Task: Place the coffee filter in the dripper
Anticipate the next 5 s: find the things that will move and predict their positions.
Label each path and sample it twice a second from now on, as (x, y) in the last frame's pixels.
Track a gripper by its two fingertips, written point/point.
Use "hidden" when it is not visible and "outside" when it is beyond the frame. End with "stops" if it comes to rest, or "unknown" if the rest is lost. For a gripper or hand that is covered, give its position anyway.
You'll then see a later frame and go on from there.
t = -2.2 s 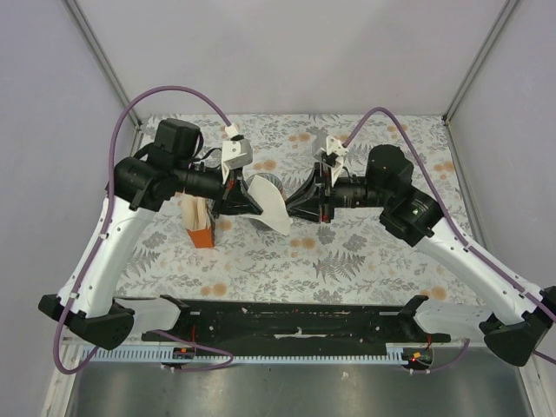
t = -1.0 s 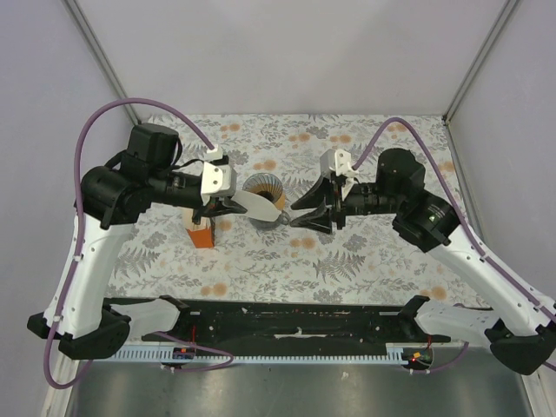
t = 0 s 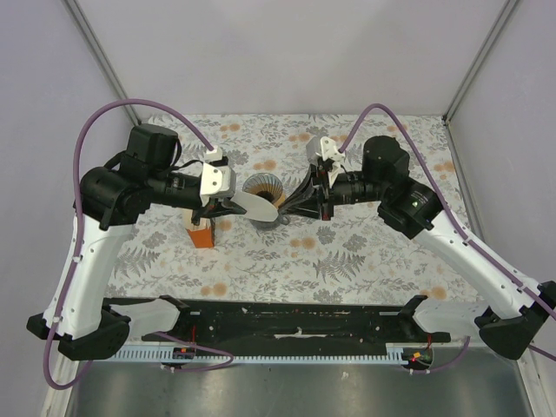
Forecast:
robot's right gripper: (279, 210)/(279, 208) (277, 211)/(277, 206) (273, 217)/(272, 208) (274, 220)/(274, 212) (280, 221)/(280, 211) (280, 215)/(280, 208) (277, 212)/(277, 209) (275, 216)/(274, 207) (276, 219)/(276, 212) (275, 218)/(275, 216) (275, 215)/(275, 215)

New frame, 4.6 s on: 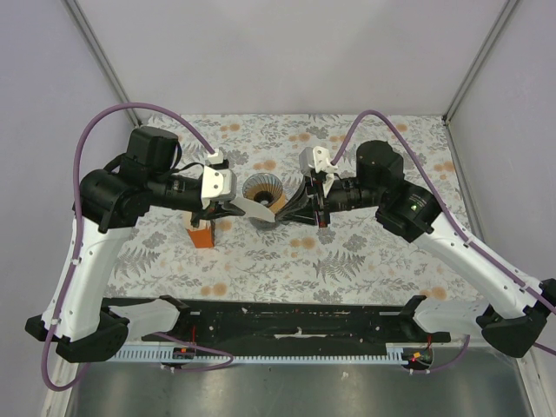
white paper coffee filter: (253, 208) (254, 206) (255, 204) (254, 203) (253, 202) (253, 202) (253, 203) (254, 204) (254, 201) (264, 197) (269, 192)
robot's left gripper: (245, 212)/(245, 212) (245, 213)/(245, 213) (246, 214)/(246, 214) (246, 214)/(246, 214) (246, 214)/(246, 214) (246, 215)/(246, 215) (246, 215)/(246, 215) (246, 215)/(246, 215) (246, 211)/(246, 211) (248, 203)/(248, 215) (249, 187)/(255, 214)
robot's right gripper: (275, 217)/(275, 217) (274, 214)/(274, 213) (272, 212)/(272, 207) (271, 206)/(272, 199) (272, 204)/(273, 195) (266, 204)/(266, 194) (265, 206)/(265, 194) (265, 218)/(262, 205) (253, 214)/(252, 212) (267, 207)/(267, 207) (281, 203)/(281, 203)

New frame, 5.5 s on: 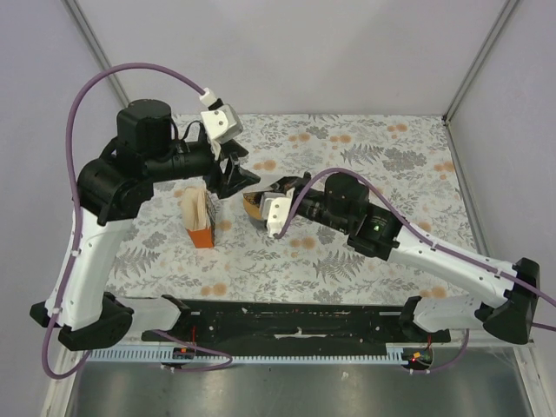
white paper coffee filter: (265, 184) (261, 176) (260, 179) (258, 180) (256, 181) (256, 181) (256, 182) (256, 183) (255, 184) (248, 183) (238, 173)
robot's left gripper: (250, 154)/(261, 178) (254, 175)/(260, 188) (253, 177)/(258, 187) (251, 173)/(256, 183) (250, 182)/(250, 182) (248, 179)/(248, 179) (248, 183)/(248, 183) (246, 177)/(252, 185) (247, 187)/(251, 193) (241, 177)/(241, 177) (228, 158)/(228, 158)
robot's right gripper: (263, 177)/(263, 177) (251, 175)/(251, 175) (247, 180)/(247, 180) (246, 183)/(246, 183) (245, 186)/(245, 186) (245, 186)/(245, 186) (246, 190)/(246, 190) (245, 197)/(245, 197) (246, 196)/(246, 196) (248, 197)/(248, 197) (245, 197)/(245, 183)

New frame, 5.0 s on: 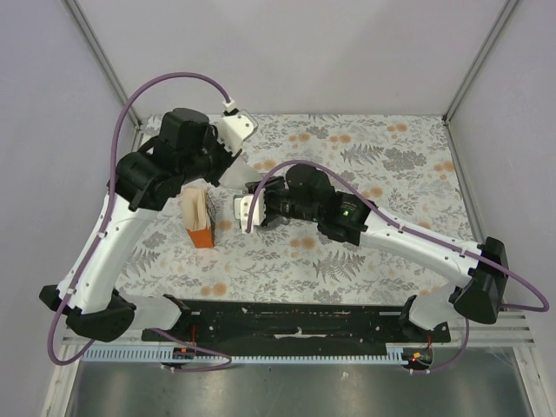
white paper coffee filter: (239, 175) (226, 161) (214, 148) (202, 141) (198, 144) (206, 146) (213, 142) (211, 149) (211, 149) (214, 145) (215, 150)
robot's left gripper: (229, 160)/(229, 160) (209, 146)/(209, 146) (193, 145)/(193, 145) (199, 145)/(199, 145) (203, 147)/(205, 148) (201, 142)/(201, 142) (208, 135)/(208, 135) (197, 130)/(197, 130) stops
robot's right gripper: (246, 196)/(245, 185) (249, 184)/(261, 153) (222, 162)/(232, 154) (202, 148)/(206, 146) (199, 150)/(199, 150) (206, 154)/(206, 154) (222, 150)/(223, 150) (219, 139)/(225, 137) (211, 142)/(219, 139) (205, 128)/(213, 126) (207, 134)/(207, 134)

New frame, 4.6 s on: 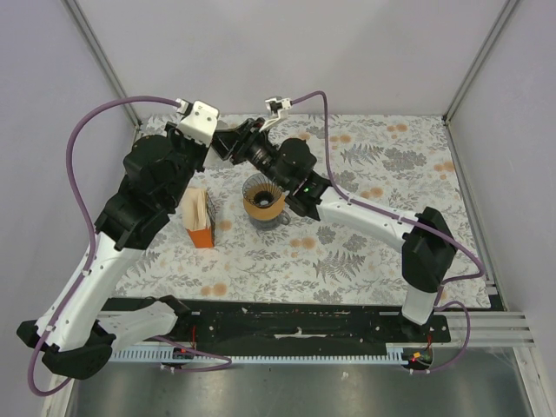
white paper coffee filter: (215, 143) (217, 150) (222, 151) (223, 151) (219, 146) (223, 146) (231, 147) (253, 167) (266, 182) (264, 185) (262, 186)
robot's left gripper: (200, 128)/(200, 128) (194, 132)/(205, 137) (196, 133)/(196, 133) (203, 128)/(203, 128) (192, 121)/(192, 121) (193, 122)/(193, 122) (202, 127)/(207, 131) (214, 143)/(235, 160) (222, 162)/(240, 176) (230, 173)/(246, 183) (237, 177)/(250, 185)
robot's right gripper: (204, 132)/(211, 131) (206, 136)/(206, 136) (205, 137)/(205, 137) (227, 137)/(227, 137) (220, 134)/(232, 128) (221, 131)/(221, 131) (236, 132)/(236, 132) (267, 156)/(267, 156) (277, 172)/(277, 172) (276, 180)/(276, 180) (271, 179)/(274, 177)

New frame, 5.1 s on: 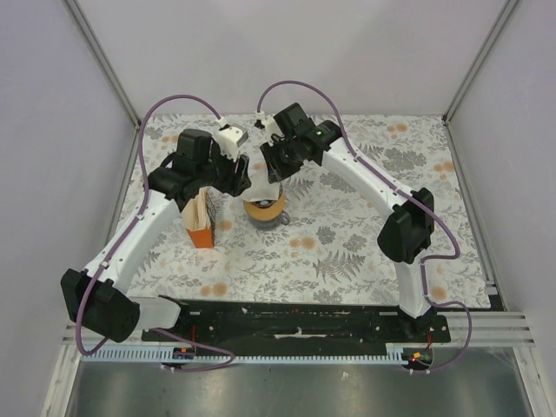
robot's left gripper: (236, 175)/(250, 183) (229, 172)/(240, 176) (234, 185)/(243, 186) (236, 185)/(246, 186) (240, 187)/(249, 188) (241, 187)/(248, 187) (240, 185)/(247, 186) (239, 186)/(245, 186) (239, 186)/(245, 186) (239, 186)/(245, 186) (239, 181)/(246, 181)
robot's right gripper: (270, 181)/(276, 177) (275, 162)/(282, 156) (264, 186)/(264, 186) (258, 200)/(258, 200) (258, 202)/(258, 202) (254, 194)/(257, 191) (250, 204)/(256, 189) (250, 211)/(254, 195) (253, 201)/(254, 199) (250, 212)/(253, 196) (258, 186)/(262, 176)

